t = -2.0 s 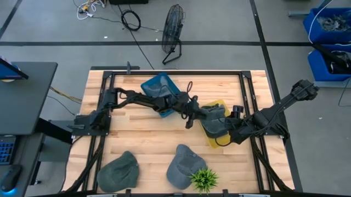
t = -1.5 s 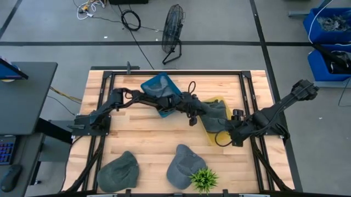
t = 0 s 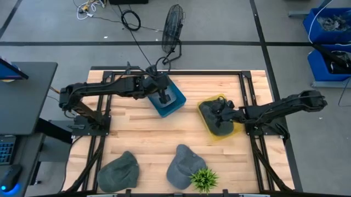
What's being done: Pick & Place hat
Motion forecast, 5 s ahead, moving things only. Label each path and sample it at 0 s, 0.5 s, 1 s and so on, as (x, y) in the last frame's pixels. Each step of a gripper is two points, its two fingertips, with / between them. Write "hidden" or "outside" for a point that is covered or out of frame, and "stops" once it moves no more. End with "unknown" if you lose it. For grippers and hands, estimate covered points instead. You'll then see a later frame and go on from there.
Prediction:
grey cap: (185, 167) (185, 167) (185, 167) (185, 167) (185, 167) (185, 167) (185, 167) (185, 167) (185, 167) (185, 167) (186, 159)
robot's left gripper: (168, 81)/(168, 81) (166, 83)/(166, 83) (145, 93)/(145, 93) (161, 118)/(161, 118) (161, 118)/(161, 119) (161, 122)/(161, 123) stops
robot's right gripper: (213, 113)/(213, 113) (210, 109)/(210, 109) (208, 100)/(208, 100) (202, 97)/(202, 96) (207, 101)/(207, 101) (201, 98)/(202, 97) (202, 98)/(202, 98) (194, 119)/(194, 118) (187, 144)/(185, 138) (184, 151)/(182, 145) (184, 147)/(183, 147)

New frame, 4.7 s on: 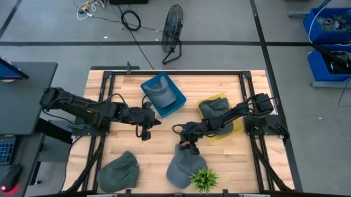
grey cap: (185, 167) (186, 153) (186, 142) (185, 137) (184, 135) (183, 132) (176, 116) (164, 91) (163, 92) stops
robot's left gripper: (161, 123)/(161, 123) (164, 123)/(164, 123) (171, 128)/(170, 134) (181, 134)/(178, 139) (180, 135)/(177, 140) (178, 137)/(178, 137) (172, 110)/(172, 110) (161, 94)/(161, 94) (163, 99)/(163, 100) (156, 99)/(157, 104) (148, 111)/(149, 114)
robot's right gripper: (182, 151)/(181, 146) (185, 141)/(185, 141) (183, 122)/(183, 122) (182, 120)/(182, 119) (180, 119)/(180, 119) (182, 120)/(181, 118) (192, 107)/(192, 102) (198, 104)/(198, 101) (194, 107)/(194, 105) stops

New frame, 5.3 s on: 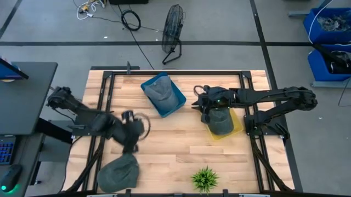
dark green cap: (119, 173) (119, 173) (119, 173) (119, 173) (120, 169) (138, 150) (154, 129) (166, 116) (183, 114) (201, 113) (219, 113)
robot's left gripper: (142, 131)/(142, 134) (133, 158)/(134, 161) (122, 162)/(127, 168) (117, 163)/(123, 167) (122, 160)/(124, 161) (138, 144)/(139, 144) (153, 122)/(153, 123) (169, 110)/(169, 110) (172, 108)/(173, 109) (168, 107)/(170, 110) (168, 106)/(170, 110)
robot's right gripper: (192, 108)/(192, 105) (185, 99)/(185, 96) (186, 98)/(186, 96) (186, 99)/(187, 96) (186, 99)/(187, 97) (187, 105)/(187, 102) (180, 111)/(180, 105) (175, 114)/(177, 107) (178, 110)/(178, 109) (185, 109)/(185, 108) (221, 105)/(221, 104)

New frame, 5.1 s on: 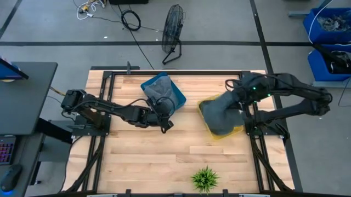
robot's left gripper: (168, 106)/(170, 110) (168, 106)/(170, 110) (167, 102)/(170, 106) (166, 101)/(168, 105) (165, 100)/(168, 103) stops
robot's right gripper: (225, 108)/(225, 108) (230, 119)/(230, 119) (221, 109)/(221, 109) (225, 105)/(225, 104) (227, 117)/(227, 117) (219, 117)/(219, 116) (217, 118)/(216, 116) (216, 113)/(215, 108) (220, 118)/(220, 114) (224, 116)/(224, 108) (221, 117)/(220, 110)

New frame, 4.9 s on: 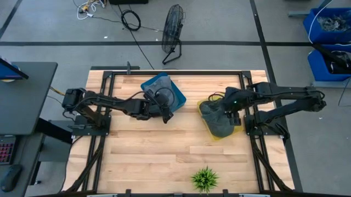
robot's left gripper: (164, 98)/(168, 102) (163, 97)/(166, 100) (162, 97)/(165, 101) (162, 97)/(165, 101) (147, 90)/(150, 93) (129, 91)/(133, 95) (137, 103)/(139, 107) (134, 97)/(137, 100) (135, 95)/(137, 98) (136, 96)/(138, 99) (136, 99)/(139, 103)
robot's right gripper: (222, 115)/(222, 107) (215, 118)/(215, 112) (215, 122)/(215, 117) (220, 122)/(219, 117) (217, 107)/(216, 101) (217, 111)/(217, 105) (218, 113)/(218, 107) (219, 114)/(218, 108) (216, 116)/(216, 110) (215, 113)/(216, 108) (215, 112)/(215, 107)

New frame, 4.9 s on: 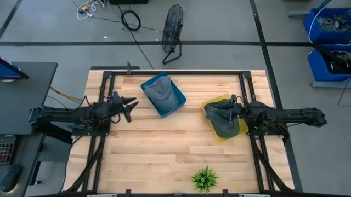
robot's left gripper: (136, 98)/(138, 102) (135, 95)/(137, 99) (132, 95)/(134, 99) (129, 93)/(131, 97) (134, 101)/(136, 105) stops

